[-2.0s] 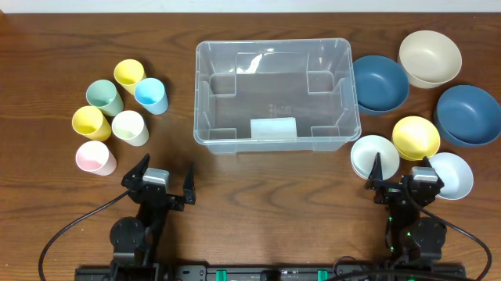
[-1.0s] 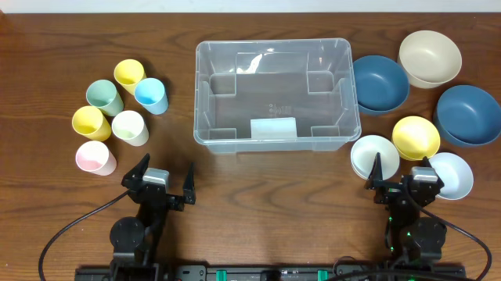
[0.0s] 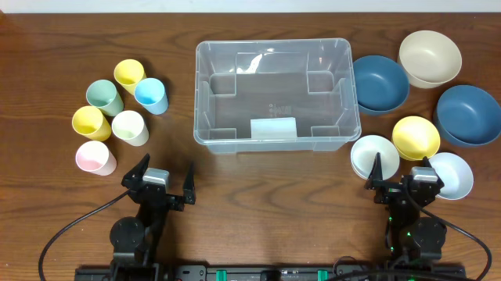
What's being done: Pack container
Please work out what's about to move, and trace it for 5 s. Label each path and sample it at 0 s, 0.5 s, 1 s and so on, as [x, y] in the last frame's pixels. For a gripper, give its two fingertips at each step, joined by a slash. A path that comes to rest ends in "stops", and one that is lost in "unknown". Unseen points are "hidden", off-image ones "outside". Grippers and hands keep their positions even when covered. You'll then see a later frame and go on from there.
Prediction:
robot's right gripper: [379, 154]/[423, 159] [379, 154]/[423, 159] [379, 154]/[423, 159] [379, 154]/[423, 159] [368, 159]/[411, 159] [390, 139]/[442, 136] [357, 102]/[395, 105] [420, 87]/[450, 113] [405, 91]/[426, 111] [390, 98]/[402, 108] [392, 100]/[399, 106]

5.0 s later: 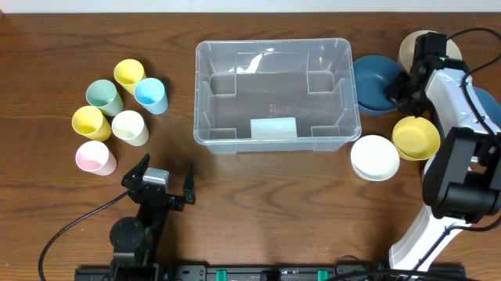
dark blue bowl: [380, 84] [378, 84] [379, 87] [383, 82] [391, 64] [356, 53] [314, 64] [311, 73] [307, 80] [304, 85] [303, 87]
robot's right gripper: [392, 100]/[399, 106] [394, 106]/[395, 107] [399, 107]/[399, 107] [406, 100]/[406, 100] [421, 89]/[421, 89] [373, 56]/[374, 57] [349, 70]/[349, 70] [341, 73]/[341, 73] [337, 78]/[337, 78] [330, 76]/[343, 77] [353, 57]/[388, 63]

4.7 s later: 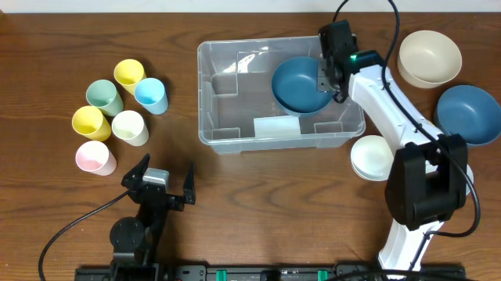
dark blue bowl: [467, 116] [467, 116] [467, 116] [467, 116] [468, 135] [479, 123] [471, 86] [362, 39] [313, 47] [308, 71] [305, 84]
small pale grey bowl: [448, 176] [448, 176] [448, 176] [448, 176] [440, 185] [438, 188] stops
robot's right gripper: [328, 78]/[348, 79] [416, 64]/[452, 80] [452, 97]/[481, 119] [433, 118]/[452, 129] [439, 123]/[442, 125] [451, 115]/[451, 115] [453, 59]/[453, 59] [301, 47]/[301, 47] [279, 67]/[279, 67] [278, 81]/[278, 81] [269, 89]/[290, 80]

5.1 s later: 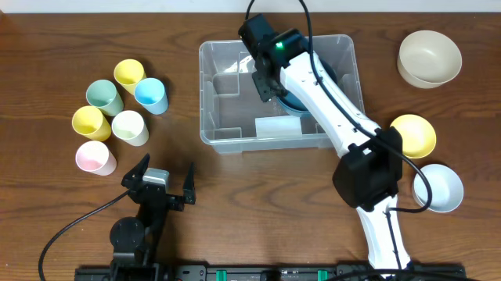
large beige bowl: [430, 59] [430, 59] [430, 59] [429, 59] [426, 62] [415, 61] [387, 41] [358, 21] [333, 39] [310, 67] [305, 81]
robot's right gripper: [272, 90]/[293, 81] [379, 33]/[414, 38] [450, 53]/[475, 71] [450, 76]/[467, 93] [443, 78]/[454, 89] [446, 83]/[446, 83] [468, 67]/[468, 67] [413, 23]/[413, 23] [350, 54]/[350, 54] [343, 69]/[343, 69] [328, 78]/[343, 80]

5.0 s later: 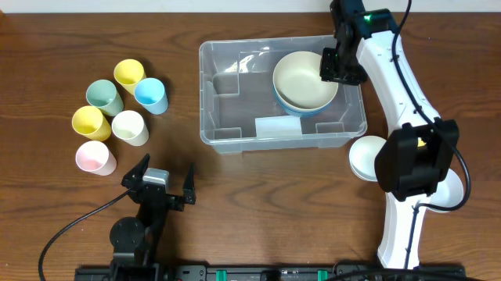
small yellow bowl: [412, 137] [412, 137] [412, 137] [412, 137] [412, 137] [416, 134] [421, 130] [439, 84] [324, 40] [254, 61] [248, 78]
robot's right gripper: [328, 78]/[343, 80] [354, 68]/[378, 72] [401, 92]/[421, 101] [393, 119]/[409, 128] [387, 126]/[398, 134] [396, 121]/[403, 126] [403, 116]/[403, 116] [428, 63]/[428, 63] [289, 36]/[289, 36] [225, 79]/[225, 79] [224, 90]/[224, 90]

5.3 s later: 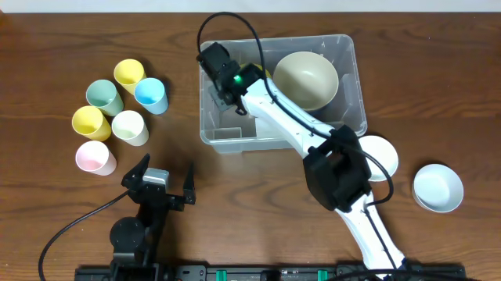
small white bowl: [373, 158] [373, 158] [373, 158] [373, 158] [373, 158] [373, 158] [369, 156] [384, 138] [393, 104] [323, 41] [247, 50]
robot's right gripper: [229, 90]/[234, 86] [231, 77]/[242, 71] [307, 61]/[346, 58] [385, 98]/[416, 110] [388, 134]/[417, 148] [373, 150]/[399, 164] [377, 163]/[386, 167] [392, 162]/[393, 163] [430, 112]/[430, 112] [360, 28]/[360, 28] [243, 64]/[244, 63]

